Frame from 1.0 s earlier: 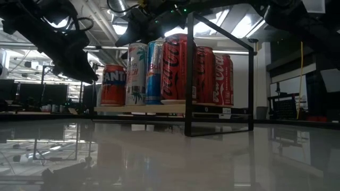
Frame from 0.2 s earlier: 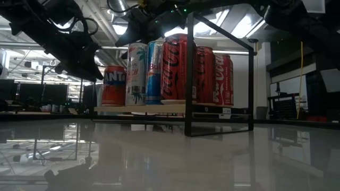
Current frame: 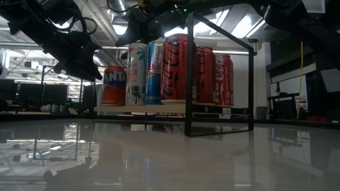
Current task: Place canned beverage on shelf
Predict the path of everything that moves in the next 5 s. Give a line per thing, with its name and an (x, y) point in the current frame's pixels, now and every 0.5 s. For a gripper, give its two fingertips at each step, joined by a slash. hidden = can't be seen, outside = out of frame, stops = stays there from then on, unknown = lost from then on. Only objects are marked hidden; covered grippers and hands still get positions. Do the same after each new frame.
robot's left gripper: (95, 82)/(101, 80) (98, 50)/(101, 46) (81, 11)/(80, 6) outside (85, 22)/(78, 14) (93, 43)/(87, 37) (94, 56)/(89, 51) (94, 57)/(90, 53) (94, 57)/(90, 53) (91, 53)/(85, 48) (88, 49)/(81, 43)
robot's right gripper: (116, 43)/(122, 55) (137, 5)/(140, 19) outside outside outside/(253, 5) (278, 2)/(262, 21) (272, 29)/(257, 44) (261, 61)/(255, 70) (261, 66)/(256, 74) (261, 66)/(256, 74) (263, 58)/(257, 67)

